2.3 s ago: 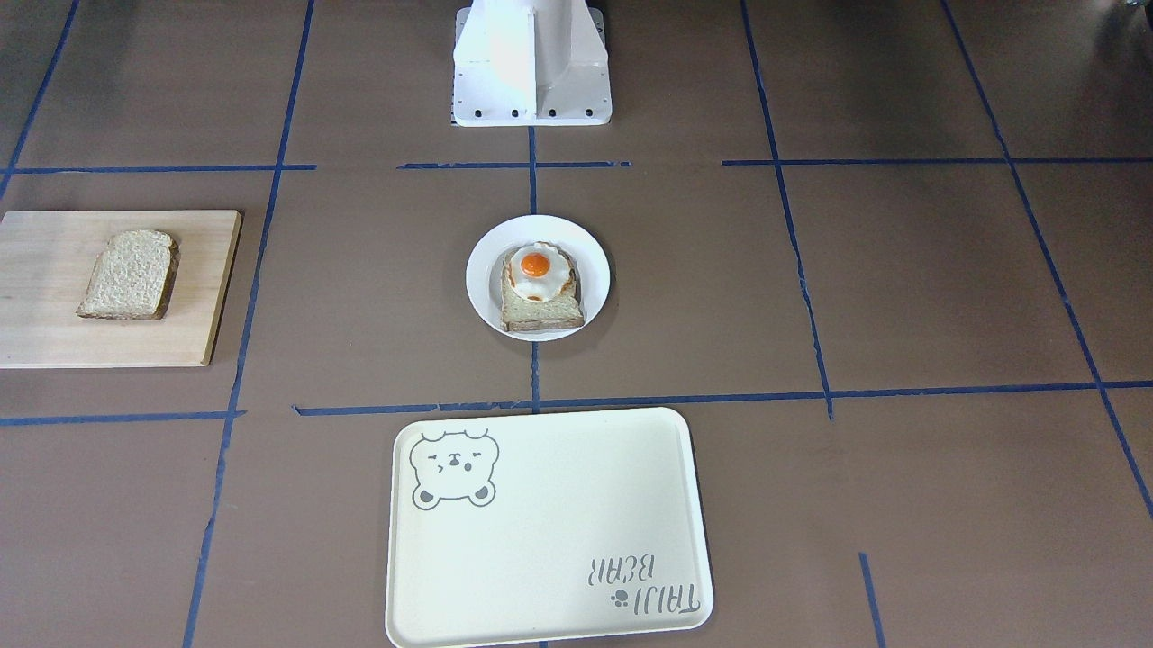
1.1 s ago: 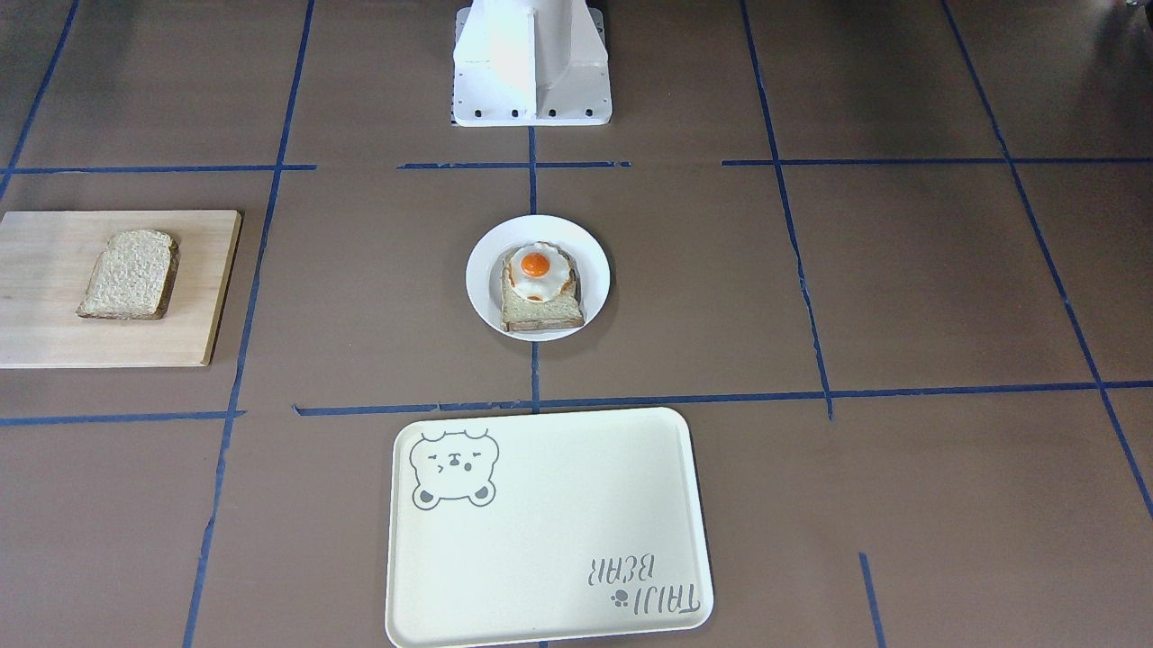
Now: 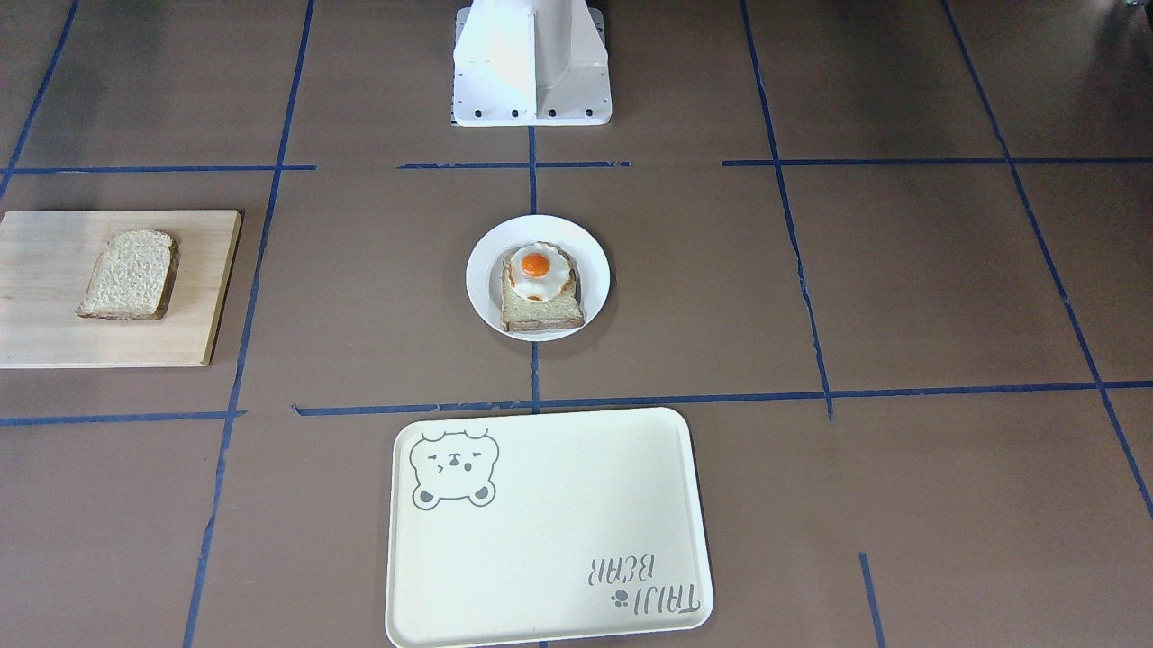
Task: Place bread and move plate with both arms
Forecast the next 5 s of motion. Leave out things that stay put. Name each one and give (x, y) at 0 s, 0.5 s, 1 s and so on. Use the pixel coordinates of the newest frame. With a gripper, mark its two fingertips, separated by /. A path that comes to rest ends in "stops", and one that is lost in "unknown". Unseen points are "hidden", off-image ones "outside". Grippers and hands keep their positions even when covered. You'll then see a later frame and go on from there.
robot's right gripper: outside outside (55, 247)/outside (89, 266)/(27, 269) (110, 283)/(53, 287) (116, 281)/(66, 284) (121, 275)/(73, 278) (118, 274)/(71, 276) (118, 274)/(79, 276) (108, 275)/(96, 276) (110, 272)/(104, 272)

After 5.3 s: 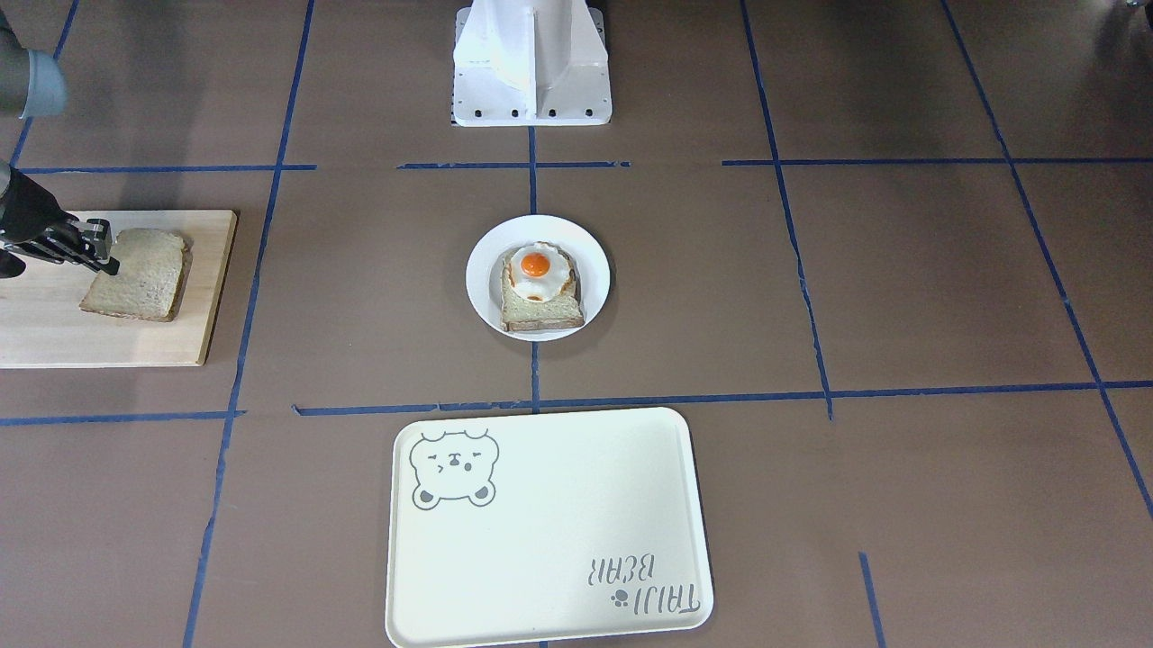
plain bread slice: (137, 274) (208, 264) (292, 257) (409, 255) (524, 254) (529, 268) (533, 277) (536, 276) stops
robot's left gripper: outside outside outside outside outside outside outside outside outside outside outside/(1129, 235)
robot's right gripper: (116, 269)/(111, 269) (161, 254)/(156, 255) (282, 240)/(278, 241) (464, 222)/(460, 224) (500, 244)/(496, 246) (505, 264)/(501, 266) (507, 266)/(503, 268) (511, 263)/(507, 264) (521, 261)/(506, 268) (511, 263)/(461, 285) (400, 331)/(342, 343)

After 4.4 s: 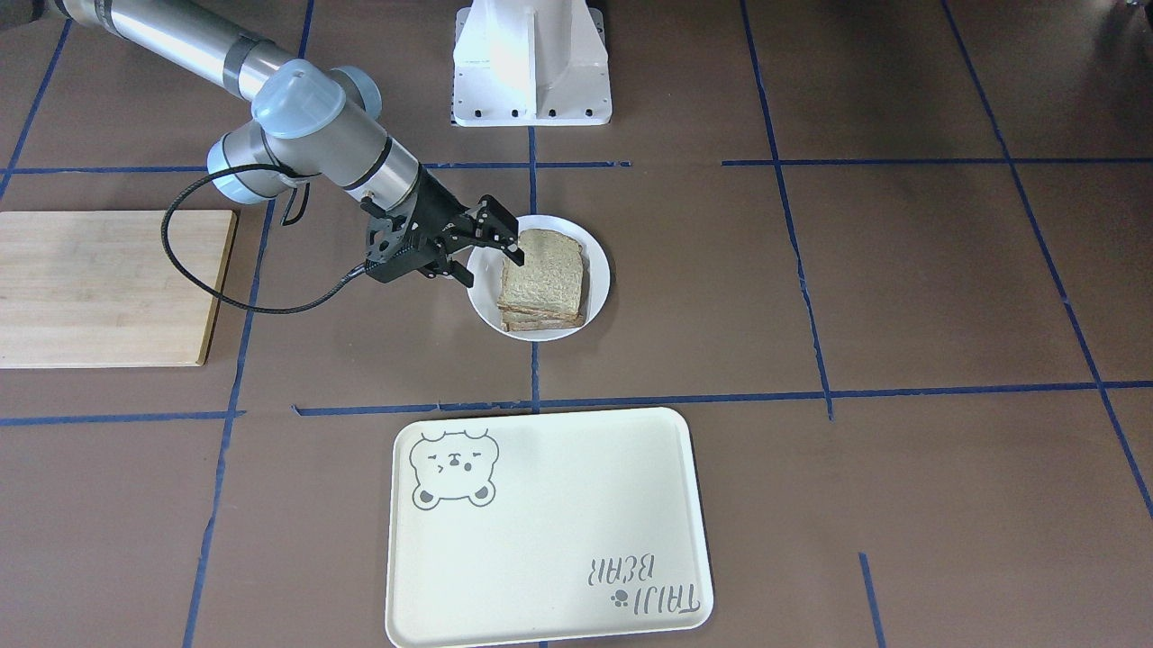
robot's left gripper: outside outside/(1150, 228) (1069, 285)/(1011, 272) (953, 295)/(908, 279) (820, 286)/(786, 269) (706, 268)/(672, 253) (639, 260)/(609, 251) (614, 265)/(591, 259) (612, 267)/(593, 263) (610, 272)/(591, 268) (597, 275)/(579, 272)
robot's right gripper: (519, 263)/(476, 281) (427, 314)/(370, 329) (274, 377)/(201, 391) (146, 380)/(59, 400) (52, 371)/outside outside outside stops

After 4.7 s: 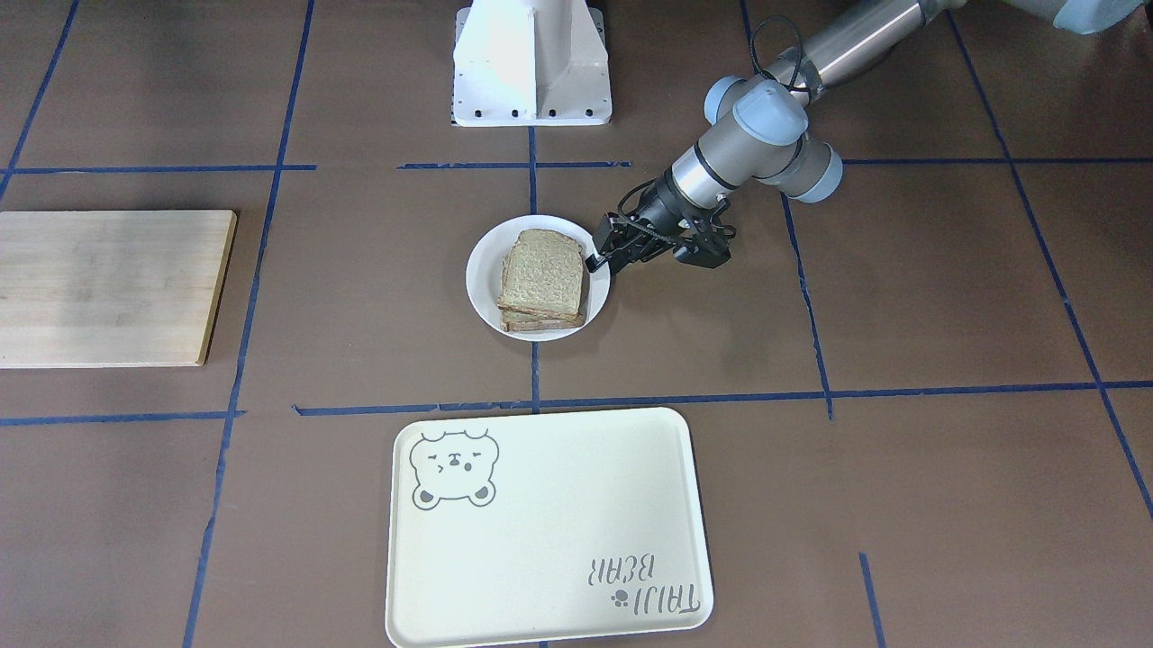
plain bread slice: (542, 274) (530, 275) (517, 276) (516, 309) (530, 380) (544, 451) (567, 513) (582, 543) stops
white plate with egg toast: (539, 277) (530, 276) (520, 274) (519, 303) (527, 370) (535, 438) (556, 500) (571, 531) stops
robot's left gripper: (607, 272)/(588, 269) (593, 276)/(576, 273) (576, 266)/(573, 265) (563, 252)/(561, 251) (543, 267)/(541, 267) (552, 364)/(551, 365) (597, 452)/(597, 453) (594, 473)/(593, 475) (629, 431)/(608, 460) (753, 358)/(705, 386) (923, 310)/(855, 328)

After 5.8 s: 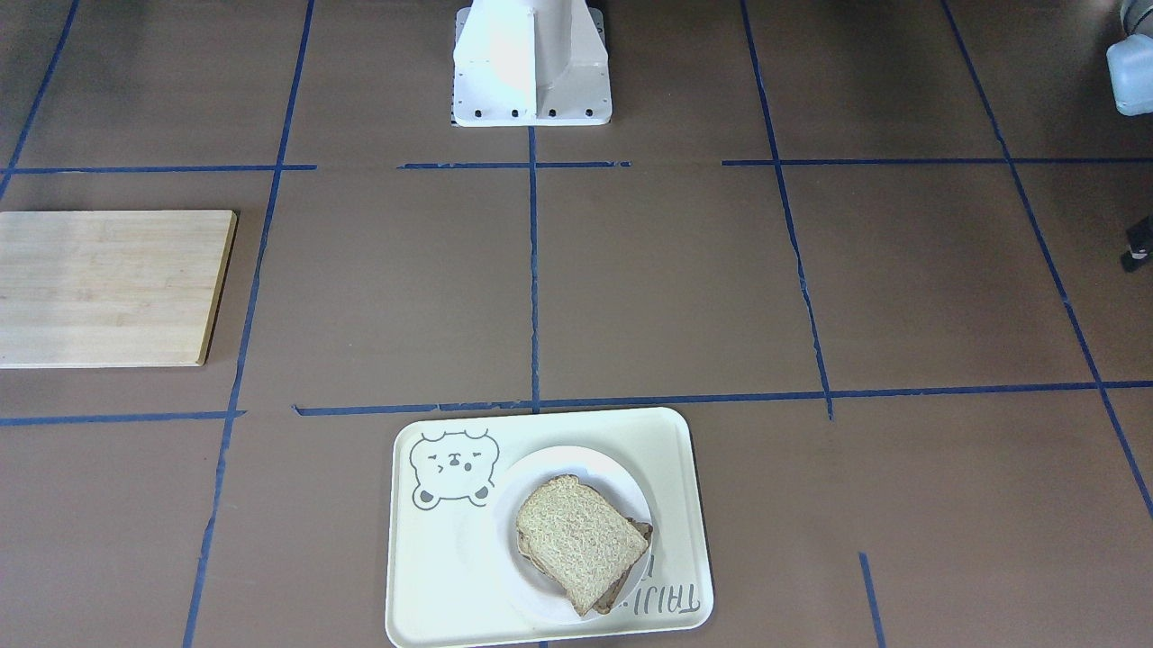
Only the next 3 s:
robot's left gripper: outside/(1125, 267) outside outside outside stops

